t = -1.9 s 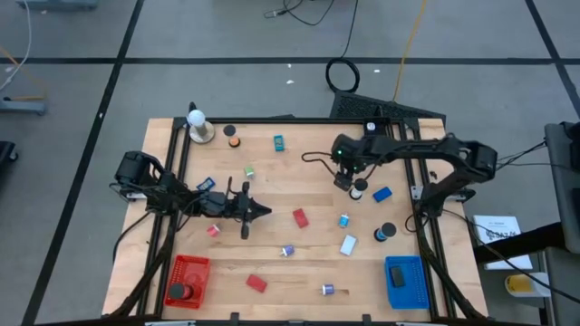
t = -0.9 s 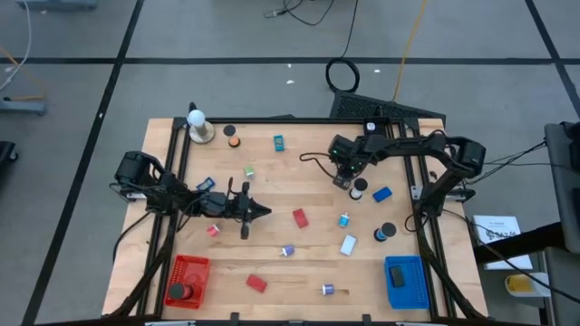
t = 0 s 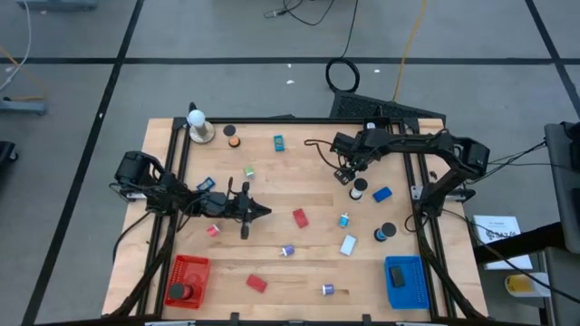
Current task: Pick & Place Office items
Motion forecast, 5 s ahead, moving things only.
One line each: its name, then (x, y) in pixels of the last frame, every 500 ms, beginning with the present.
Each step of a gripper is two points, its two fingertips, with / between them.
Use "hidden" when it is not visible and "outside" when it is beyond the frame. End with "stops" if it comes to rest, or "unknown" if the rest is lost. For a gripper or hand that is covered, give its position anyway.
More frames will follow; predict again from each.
robot's left gripper: (272, 211)/(272, 212) (272, 211)/(272, 212) (272, 211)/(272, 212) (272, 211)/(272, 212) (273, 204)/(273, 206) (273, 189)/(274, 190) (274, 189)/(274, 191) (274, 189)/(274, 191) (274, 189)/(274, 191) (274, 191)/(274, 192) (273, 183)/(273, 184)
robot's right gripper: (348, 173)/(358, 164) (346, 179)/(356, 172) (346, 178)/(353, 172) (348, 174)/(353, 171) (366, 134)/(373, 132) (377, 125)/(384, 123) (378, 126)/(385, 124) (377, 125)/(384, 123) (376, 124)/(384, 122) (381, 110)/(389, 108) (357, 123)/(357, 123)

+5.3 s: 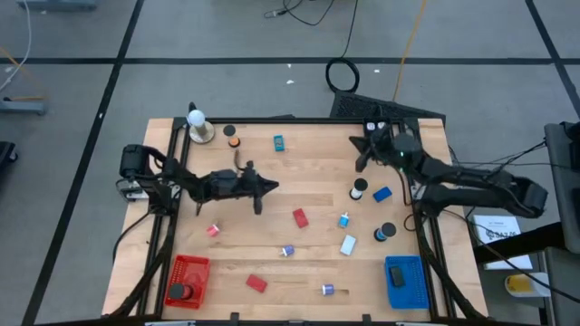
robot's left gripper: (279, 184)/(280, 185) (294, 201)/(295, 202) (296, 197)/(296, 199) (294, 188)/(295, 190) (295, 194)/(295, 195) (297, 196)/(297, 197) (297, 195)/(297, 197) (296, 200)/(296, 201) stops
robot's right gripper: (349, 137)/(349, 136) (340, 159)/(340, 159) (346, 163)/(346, 163) (375, 175)/(375, 175) (387, 192)/(392, 184) (385, 203)/(389, 187) (374, 195)/(381, 185) (387, 197)/(387, 197) (390, 191)/(390, 191) (382, 183)/(384, 183) (367, 187)/(381, 187)

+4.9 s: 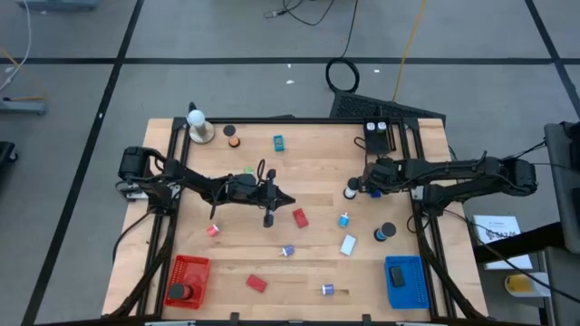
robot's right gripper: (368, 186)/(381, 186) (369, 187)/(380, 187) (368, 185)/(381, 184) (367, 185)/(381, 185) (370, 186)/(383, 185) (363, 185)/(377, 185) (365, 190)/(378, 190) (376, 191)/(384, 190) (370, 189)/(379, 188) (377, 218)/(386, 217) (396, 265)/(406, 264)

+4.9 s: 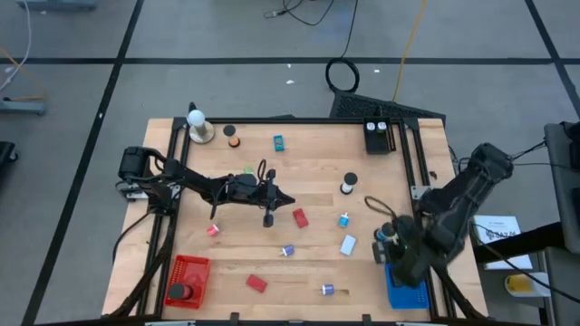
robot's left gripper: (295, 200)/(295, 201) (294, 200)/(294, 202) (294, 199)/(294, 200) (294, 199)/(294, 200) (294, 199)/(294, 200) (295, 198)/(295, 200) (298, 193)/(298, 195) (298, 199)/(298, 201) (298, 194)/(298, 195) (283, 191)/(283, 192) (259, 166)/(260, 167)
robot's right gripper: (390, 256)/(400, 255) (410, 272)/(421, 270) (413, 275)/(424, 273) (409, 275)/(419, 273) (409, 276)/(422, 274) (395, 267)/(400, 264) (351, 214)/(351, 213) (320, 201)/(320, 201) (322, 171)/(322, 171) (335, 165)/(335, 165) (334, 169)/(334, 169)

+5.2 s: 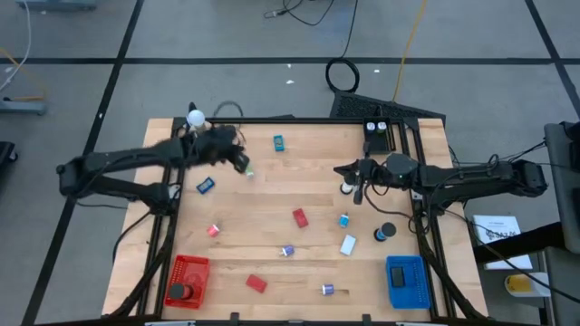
orange bottle with black cap: hidden hidden (232, 136) (231, 136) (230, 136) (224, 144) (221, 203) (204, 248) (191, 277) (190, 282) (192, 285)
robot's left gripper: (242, 146)/(243, 147) (226, 130)/(234, 135) (220, 126)/(234, 136) (222, 125)/(237, 133) (226, 130)/(234, 136) (221, 139)/(229, 147) (221, 192)/(224, 203) (202, 239)/(203, 253) (197, 265)/(197, 279) stops
robot's right gripper: (334, 167)/(334, 167) (331, 148)/(331, 148) (331, 142)/(331, 142) (329, 148)/(329, 148) stops

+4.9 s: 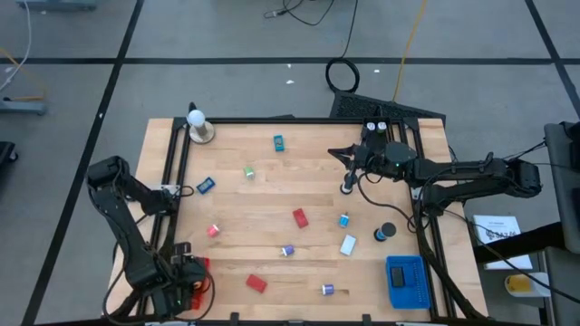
robot's left gripper: (196, 268)/(197, 282) (200, 271)/(200, 285) (200, 269)/(200, 287) (200, 270)/(201, 286) (201, 273)/(202, 291) (202, 273)/(202, 290) (213, 264)/(212, 277) (252, 233)/(252, 233) (262, 192)/(262, 194) (262, 189)/(262, 190) (259, 178)/(260, 181)

